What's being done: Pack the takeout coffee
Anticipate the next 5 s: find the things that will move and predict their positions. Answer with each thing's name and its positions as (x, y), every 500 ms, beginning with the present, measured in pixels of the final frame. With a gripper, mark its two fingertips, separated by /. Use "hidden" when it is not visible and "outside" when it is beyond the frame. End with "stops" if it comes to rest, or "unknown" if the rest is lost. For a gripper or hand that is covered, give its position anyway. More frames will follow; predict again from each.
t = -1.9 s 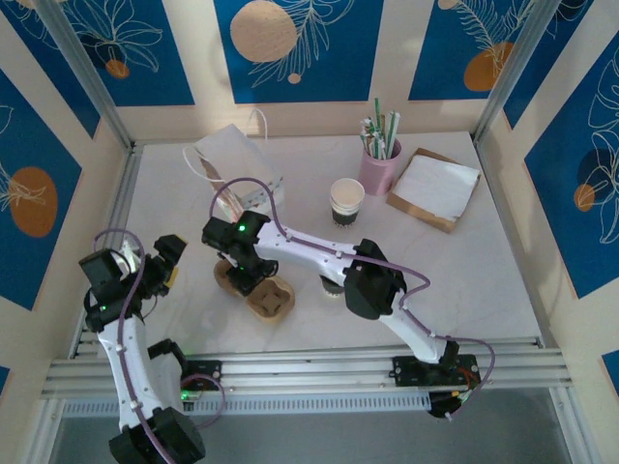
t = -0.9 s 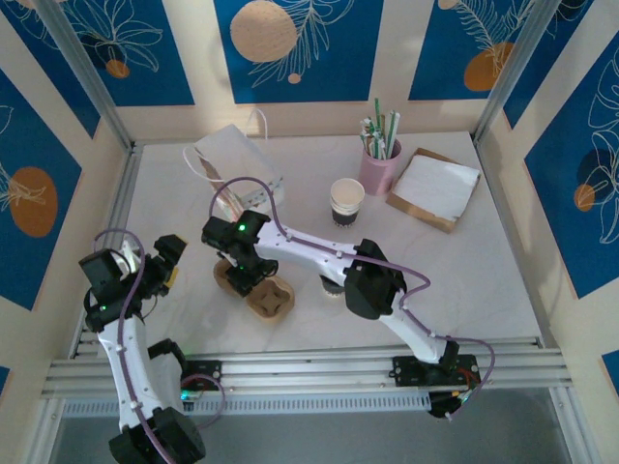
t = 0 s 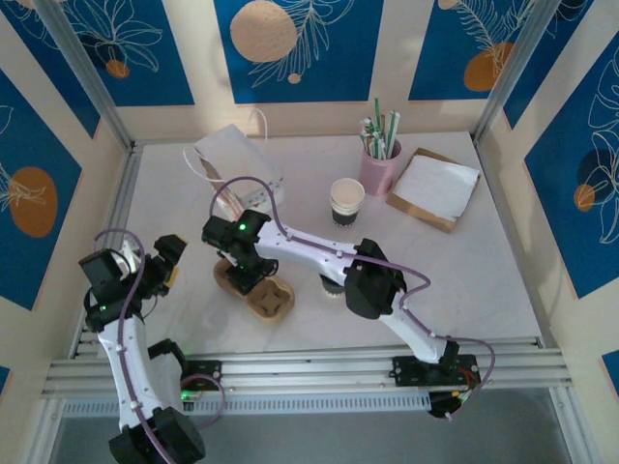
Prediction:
brown pulp cup carrier: (254, 285) (254, 285) (254, 285) (254, 285) (252, 284) (265, 279) (288, 271) (310, 264) (309, 232) (293, 185) (275, 144)
robot's left gripper: (177, 267)/(186, 242) (177, 267)/(186, 242) (177, 267)/(186, 242) (177, 267)/(186, 242) (177, 267)/(186, 242) (177, 267)/(186, 242) (170, 249)/(181, 226) (177, 243)/(190, 223) (172, 230)/(182, 206) (192, 189)/(213, 169) (187, 175)/(206, 158)
robot's right gripper: (248, 288)/(260, 277) (248, 288)/(260, 277) (249, 290)/(261, 278) (250, 288)/(259, 279) (249, 287)/(259, 277) (244, 277)/(254, 268) (246, 260)/(258, 250) (297, 270)/(311, 260) (306, 242)/(321, 234) (296, 187)/(311, 182) (269, 149)/(283, 144)

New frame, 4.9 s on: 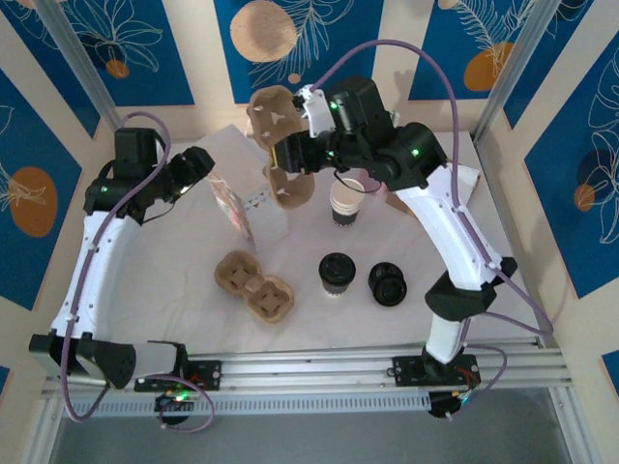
brown pulp cup carrier: (280, 147) (253, 132) (240, 128) (237, 131) (238, 138) (250, 150) (268, 160) (282, 169) (287, 176) (290, 181) (288, 187)
white patterned paper bag: (244, 188) (244, 188) (244, 188) (245, 188) (247, 188) (257, 190) (268, 192) (279, 193) (285, 194) (286, 196) (283, 201)
robot's left gripper: (189, 180)/(209, 162) (173, 153)/(185, 141) (191, 141)/(198, 134) (198, 166)/(207, 157) (208, 167)/(217, 158) (231, 166)/(234, 164) (245, 166)/(245, 166) (254, 170)/(254, 170) (255, 166)/(255, 166) (260, 168)/(260, 168) (260, 168)/(260, 168)
robot's right gripper: (276, 153)/(290, 148) (243, 135)/(256, 129) (234, 131)/(246, 125) (233, 135)/(245, 130) (232, 143)/(244, 138) (242, 153)/(253, 147) (265, 165)/(277, 160) (277, 172)/(290, 170) (283, 179)/(296, 177) (282, 186)/(295, 184) (283, 194)/(295, 191)

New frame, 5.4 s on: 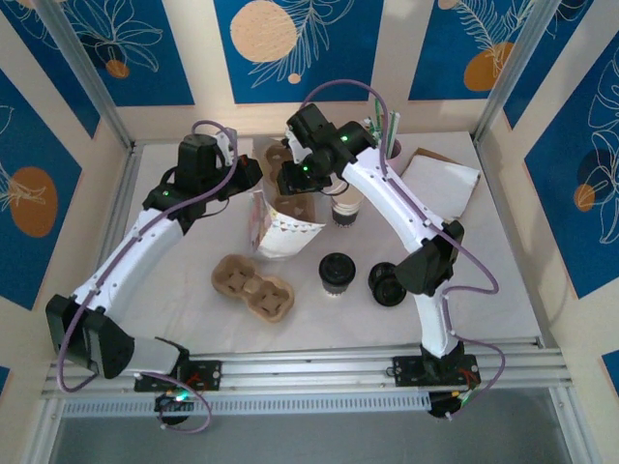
brown pulp cup carrier: (289, 184) (289, 189) (291, 191) (293, 190) (292, 188) (292, 189) (293, 200) (293, 210) (293, 217) (293, 223) (294, 227)
white patterned paper bag: (285, 200) (286, 199) (286, 199) (289, 198) (290, 198) (289, 206) (294, 213) (294, 219) stops
robot's left gripper: (262, 169)/(262, 169) (262, 169)/(262, 169) (263, 168)/(263, 168) (264, 166)/(264, 166) (264, 166)/(267, 165) (240, 166)/(264, 158) (194, 194)/(210, 178) (220, 218)/(233, 204) (227, 217)/(240, 203) stops
robot's right gripper: (284, 190)/(295, 189) (284, 194)/(296, 192) (285, 197)/(296, 195) (292, 194)/(303, 193) (288, 189)/(298, 189) (287, 193)/(298, 193) (285, 205)/(296, 204) (287, 215)/(298, 213) (289, 223)/(300, 220) (289, 229)/(301, 226) (293, 235)/(304, 232)

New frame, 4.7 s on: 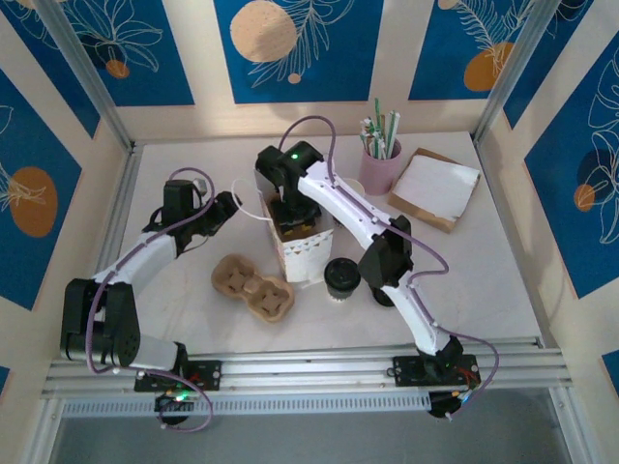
brown pulp cup carrier: (294, 225) (294, 228) (295, 231) (295, 232) (295, 233) (294, 233) (293, 233) (293, 234) (293, 236) stops
robot's right gripper: (291, 232)/(302, 229) (292, 236)/(303, 233) (292, 239)/(303, 236) (292, 241)/(303, 237) (291, 243)/(305, 238) (288, 244)/(308, 238) (286, 244)/(310, 237) (284, 243)/(312, 235) (281, 242)/(314, 233) (280, 239)/(314, 230) (276, 235)/(310, 226)

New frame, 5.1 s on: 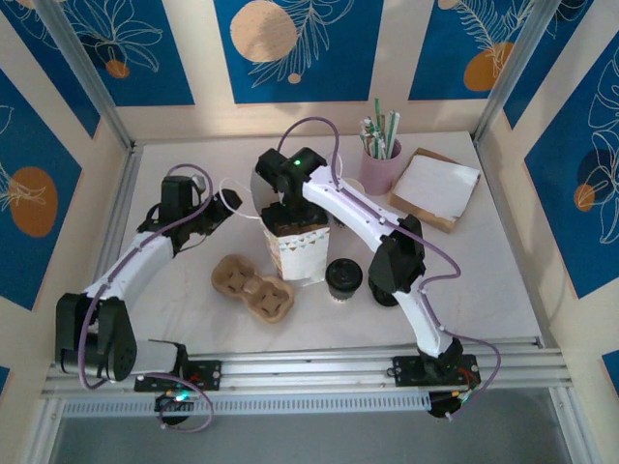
robot's left gripper: (225, 215)/(240, 201) (223, 214)/(238, 200) (213, 204)/(230, 191) (204, 198)/(221, 185) (196, 191)/(215, 179) (196, 189)/(215, 180) (189, 192)/(208, 185) (194, 210)/(212, 203) (208, 246)/(225, 237) (233, 277)/(251, 270) (234, 283)/(253, 276)
robot's right gripper: (275, 235)/(310, 226) (271, 222)/(306, 214) (269, 216)/(302, 208) (268, 209)/(299, 201) (267, 198)/(296, 190) (273, 190)/(298, 183) (302, 190)/(325, 184) (361, 210)/(383, 207) (375, 243)/(401, 244) (357, 256)/(387, 256) (337, 278)/(368, 267)

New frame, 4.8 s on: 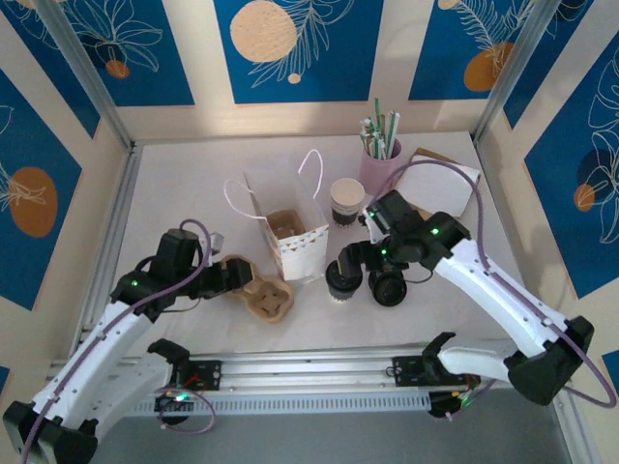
coffee cup with black lid: (343, 279) (343, 279) (343, 279) (343, 279) (345, 279) (349, 282) (352, 284) (354, 286) stops
robot's right gripper: (346, 266)/(377, 261) (335, 284)/(367, 266) (338, 278)/(369, 261) (332, 280)/(363, 264) (333, 279)/(360, 264) (339, 280)/(365, 270) (339, 281)/(368, 272) (341, 282)/(371, 272) (341, 278)/(376, 269) (343, 280)/(375, 272) (345, 284)/(375, 276)

